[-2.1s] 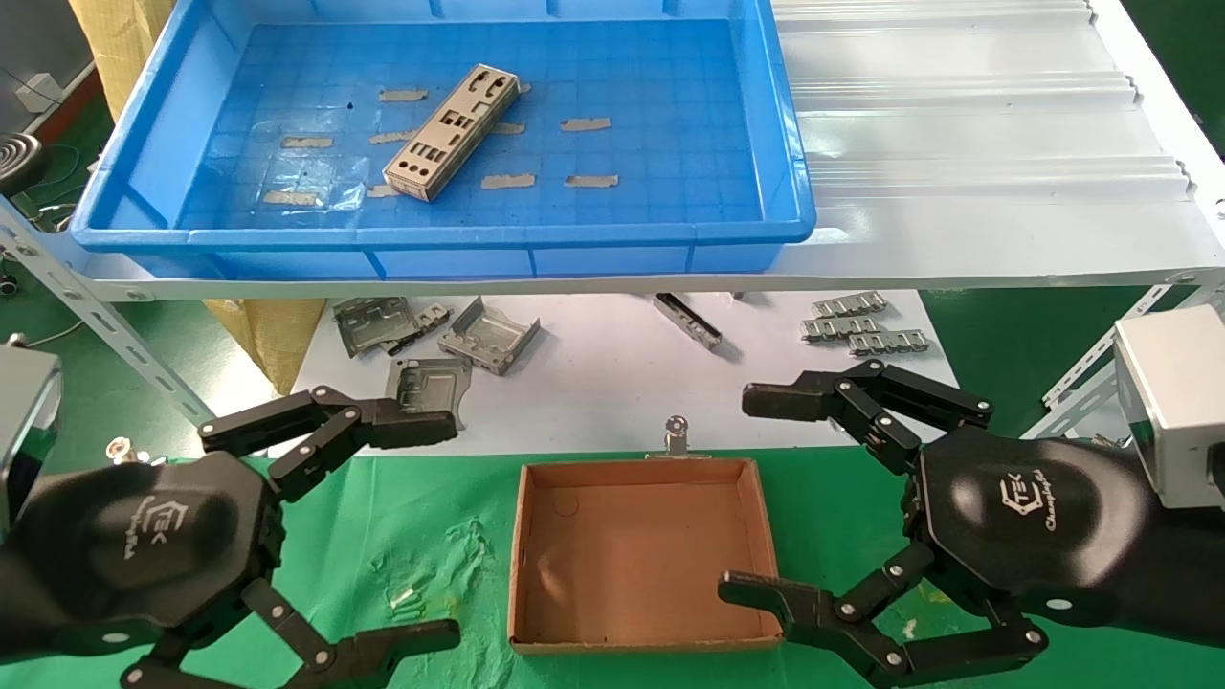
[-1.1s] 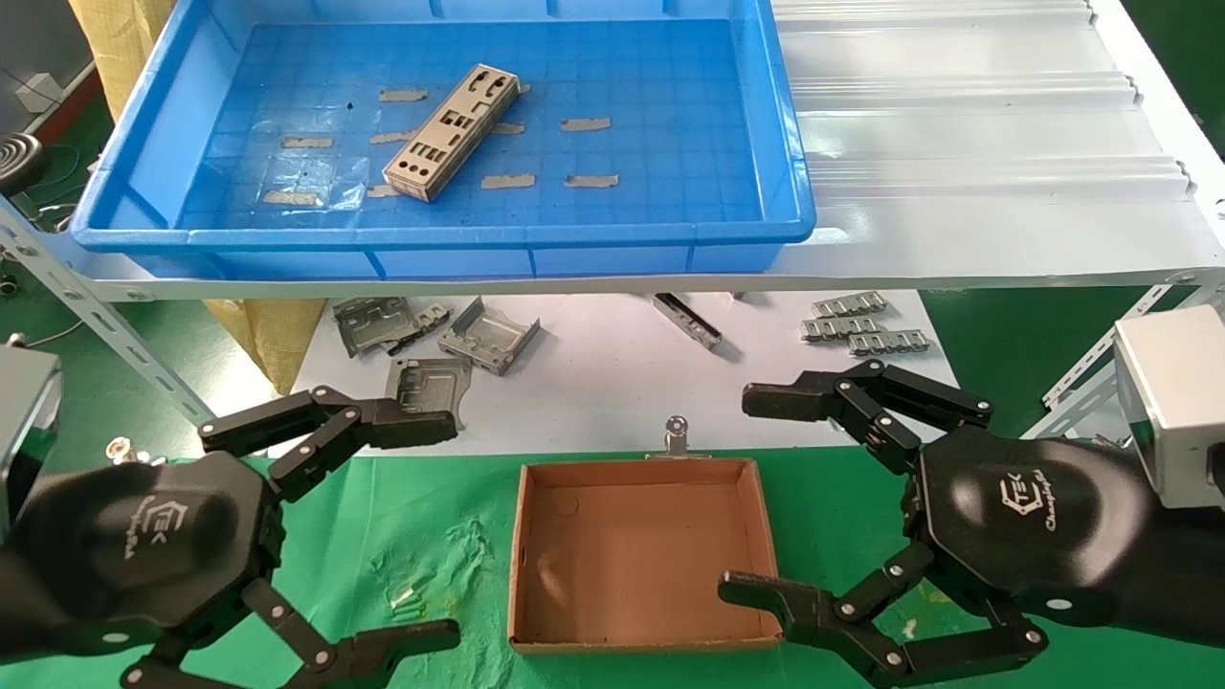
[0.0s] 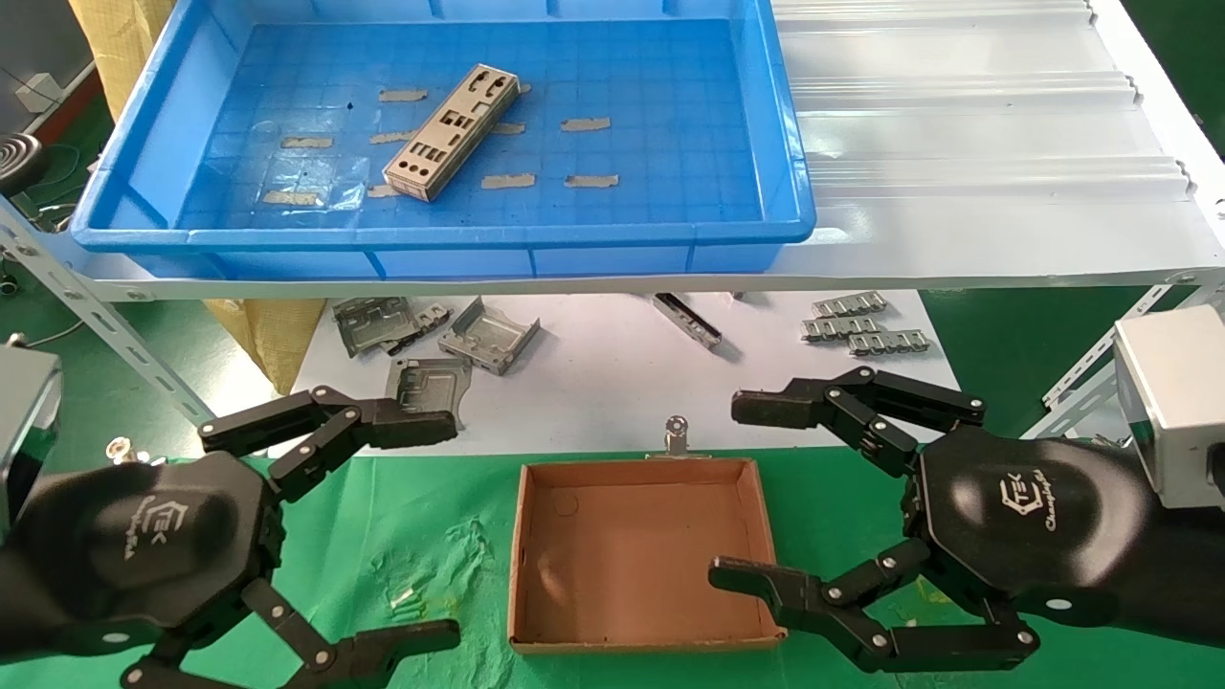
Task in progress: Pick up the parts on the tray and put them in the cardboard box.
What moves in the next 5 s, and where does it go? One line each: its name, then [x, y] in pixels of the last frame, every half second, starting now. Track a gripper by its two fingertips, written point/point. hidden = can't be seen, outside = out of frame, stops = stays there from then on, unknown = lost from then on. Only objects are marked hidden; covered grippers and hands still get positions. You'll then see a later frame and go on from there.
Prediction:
robot's left gripper: [443, 614]/[442, 448] [443, 614]/[442, 448] [443, 614]/[442, 448] [443, 614]/[442, 448] [443, 493]/[428, 358] [471, 221]/[430, 140] [495, 142]/[443, 87] [483, 132]/[429, 80] [487, 135]/[432, 85] [482, 136]/[433, 95] [472, 111]/[441, 86]
robot's right gripper: [725, 579]/[736, 406] [708, 541]/[716, 430] [700, 500]/[703, 462] [699, 485]/[700, 476] [699, 488]/[701, 473] [701, 514]/[707, 450] [714, 558]/[725, 418] [730, 586]/[740, 402] stops

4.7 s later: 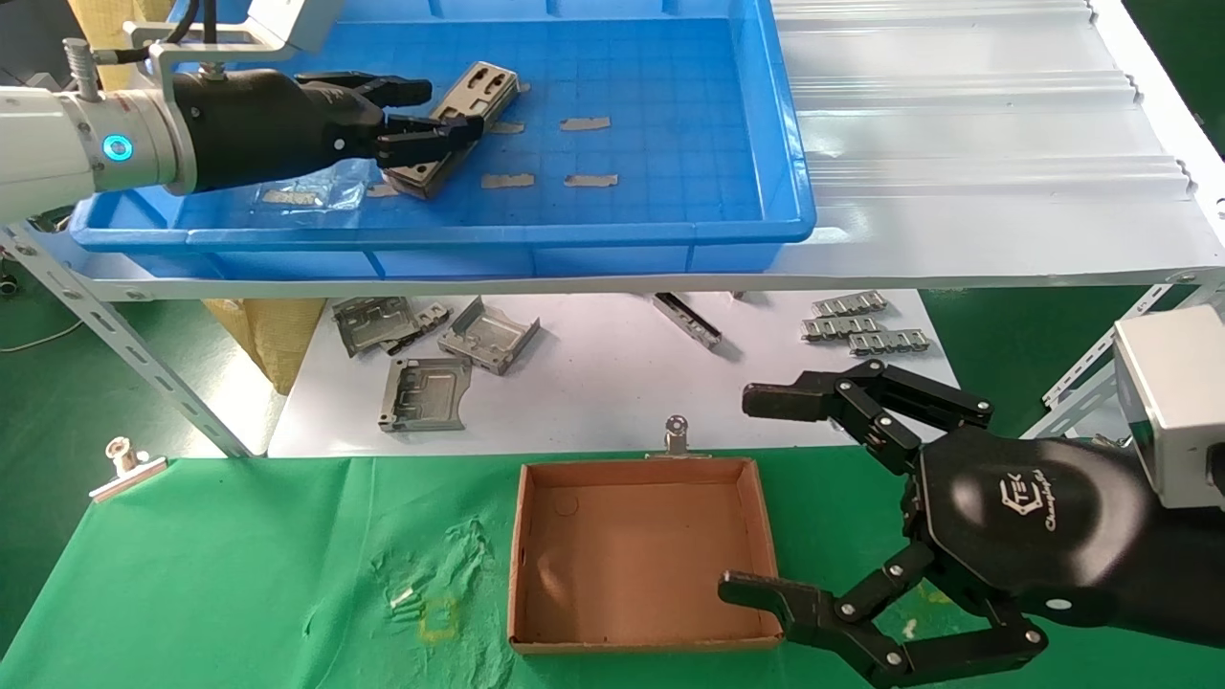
perforated metal I/O plate: [450, 123] [440, 113] [450, 78] [482, 94] [570, 322] [610, 419] [650, 516] [651, 534] stops
robot's left gripper: [479, 126]/[435, 90] [469, 102]/[444, 82] [476, 70]/[455, 50] [503, 98]/[486, 70] [564, 309]/[558, 270] [634, 489]/[630, 454] [665, 547]/[664, 514] [660, 540]/[658, 507] [669, 553]/[665, 499] [679, 577]/[669, 491] [657, 553]/[641, 459]

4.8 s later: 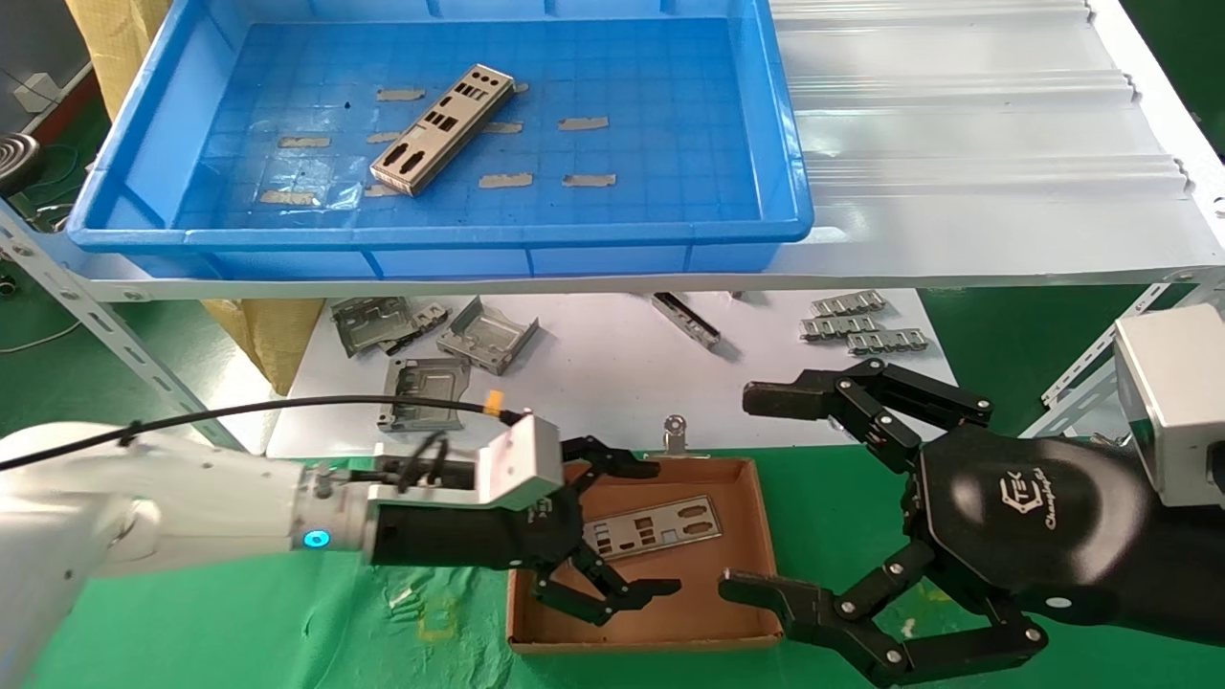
robot's left gripper: [670, 570]/[657, 477] [627, 525]/[608, 430] [567, 500]/[545, 398] [500, 523]/[484, 399] [444, 614]/[443, 447] [439, 625]/[440, 454] [442, 616]/[442, 449] stops

